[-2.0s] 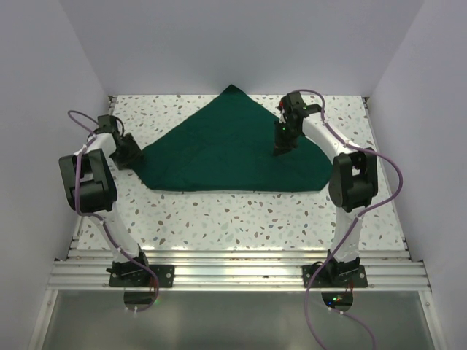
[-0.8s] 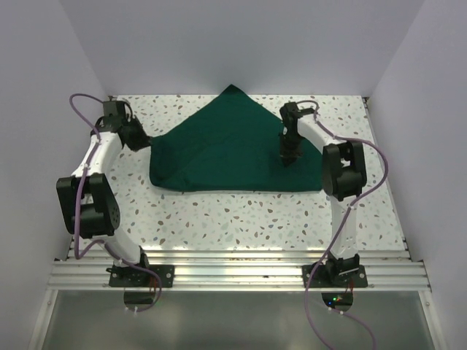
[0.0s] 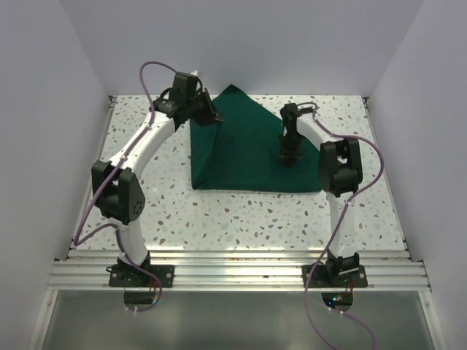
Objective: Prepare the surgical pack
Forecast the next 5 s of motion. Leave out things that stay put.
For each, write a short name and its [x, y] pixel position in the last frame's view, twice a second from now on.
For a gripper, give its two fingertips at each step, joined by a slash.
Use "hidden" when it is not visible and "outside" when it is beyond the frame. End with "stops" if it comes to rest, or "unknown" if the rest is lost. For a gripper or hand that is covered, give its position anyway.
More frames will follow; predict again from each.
green surgical drape: [251, 149] [252, 150] [253, 150] [254, 151] [254, 151] [254, 150] [254, 150] [253, 150] [248, 148] [240, 145] [236, 143]
robot's left gripper: [223, 119]/[223, 119] [246, 140]/[246, 140] [251, 145]/[251, 145] [257, 149]/[257, 149] [239, 149]/[254, 146] [210, 147]/[225, 146] [208, 155]/[223, 156] [213, 152]/[226, 153] [231, 156]/[242, 158] [201, 151]/[214, 150] [178, 160]/[193, 158]
robot's right gripper: [286, 168]/[286, 168] [285, 169]/[286, 169] [285, 169]/[286, 169] [285, 169]/[285, 169] [285, 165]/[286, 165] [326, 156]/[342, 165] [328, 160]/[342, 168] [335, 164]/[335, 164] [313, 140]/[313, 140] [272, 115]/[272, 115] [236, 124]/[236, 124]

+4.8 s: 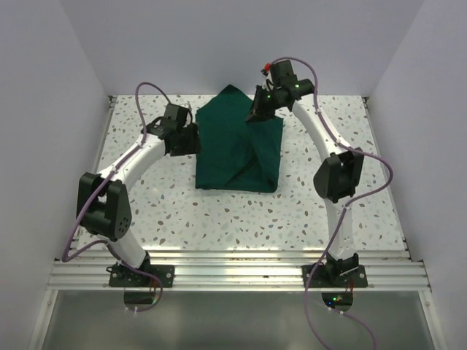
green surgical drape: [237, 144] [234, 143] [230, 142] [227, 142] stops
robot's left gripper: [185, 153]/[200, 151] [166, 163]/[180, 159] [175, 169]/[188, 165] [181, 168]/[193, 164] [181, 168]/[194, 164] [178, 168]/[191, 164] [171, 158]/[185, 153] [180, 135]/[189, 132] [209, 119]/[209, 119] [202, 125]/[202, 125] [201, 132]/[201, 132]
robot's right gripper: [246, 120]/[247, 120] [223, 125]/[223, 125] [211, 132]/[211, 132] [203, 141]/[203, 141] [197, 134]/[197, 134] [193, 141]/[193, 141] [192, 154]/[192, 154] [191, 141]/[200, 143] [251, 117]/[251, 117] [245, 132]/[245, 133] [246, 138]/[246, 138]

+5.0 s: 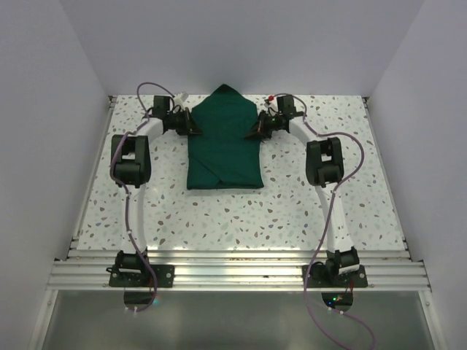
green surgical drape: [224, 142] [224, 142] [224, 144] [224, 149] [224, 156] [224, 162] [224, 164] [224, 164] [224, 164] [224, 160] [225, 159]
robot's left gripper: [201, 132]/[201, 132] [201, 114]/[201, 114] [199, 126]/[199, 126] [197, 139]/[197, 139] [195, 144]/[199, 142] [177, 134]/[187, 130] [177, 136]/[186, 132] [187, 133]/[191, 131] [192, 130]/[192, 130] [190, 121]/[190, 121] [195, 135]/[195, 135]
robot's right gripper: [246, 137]/[246, 137] [243, 117]/[243, 117] [245, 129]/[245, 129] [251, 148]/[251, 148] [254, 163]/[254, 163] [247, 112]/[259, 116] [247, 124]/[258, 128] [246, 124]/[251, 127] [246, 127]/[247, 127] [247, 123]/[247, 123] [253, 129]/[253, 130]

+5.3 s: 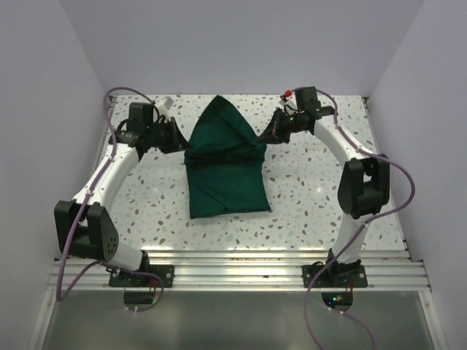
green surgical drape: [226, 164] [227, 185] [227, 196] [227, 199] [227, 199] [227, 199] [227, 199] [227, 199] [227, 200] [227, 201] [227, 205]
robot's left gripper: [191, 147]/[191, 147] [188, 180]/[188, 180] [186, 192]/[186, 192] [175, 182]/[189, 180] [175, 175]/[189, 172] stops
robot's right gripper: [257, 142]/[258, 142] [267, 174]/[267, 174] [266, 199]/[266, 199] [257, 176]/[272, 180] [229, 158]/[243, 161] [222, 161]/[230, 164] [222, 163]/[227, 165] [224, 169]/[229, 171] [226, 166]/[226, 166] [227, 212]/[227, 212] [235, 243]/[235, 243]

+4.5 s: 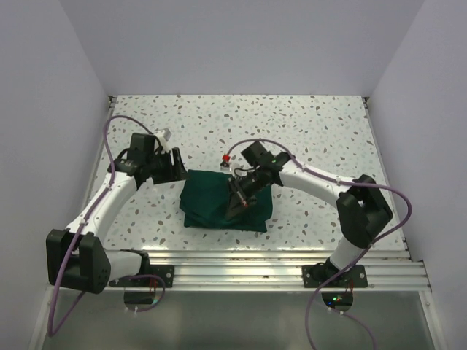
green surgical drape: [227, 201] [227, 205] [228, 208] [229, 209] [230, 211] [230, 211] [232, 201] [234, 192] stops
robot's left gripper: [174, 179]/[188, 176] [174, 178]/[188, 175] [174, 179]/[189, 177] [174, 180]/[188, 178] [173, 189]/[173, 189] [184, 210]/[184, 210] [196, 211]/[196, 211] [180, 218]/[191, 213] [174, 182]/[189, 175] [179, 184]/[190, 178] [186, 182]/[186, 182]
robot's right gripper: [227, 218]/[227, 218] [235, 244]/[235, 244] [228, 238]/[228, 238] [231, 252]/[239, 247] [276, 180]/[279, 180] [275, 194]/[275, 194] [257, 181]/[258, 181] [263, 154]/[278, 159] [249, 141]/[260, 147] [246, 148]/[253, 151] [249, 154]/[251, 155]

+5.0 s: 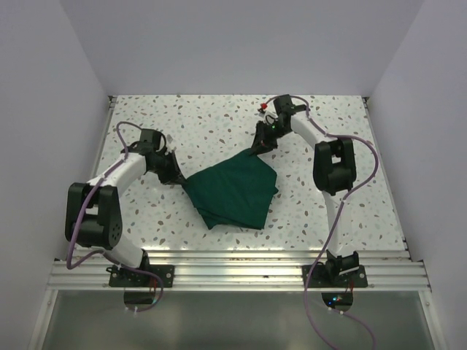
robot's left gripper: [186, 182]/[186, 182] [174, 187]/[185, 183] [195, 183]/[215, 189] [222, 203]/[234, 221] [222, 212]/[229, 224] [223, 208]/[231, 222] [227, 211]/[231, 219] [229, 213]/[229, 213] [235, 205]/[235, 205] stops
robot's right gripper: [250, 155]/[251, 155] [247, 147]/[258, 152] [271, 159]/[292, 168] [280, 181]/[300, 192] [278, 188]/[296, 201] [276, 188]/[295, 201] [271, 193]/[289, 207] [261, 195]/[277, 209] [256, 204]/[260, 208] [251, 202]/[253, 204] [237, 190]/[238, 192]

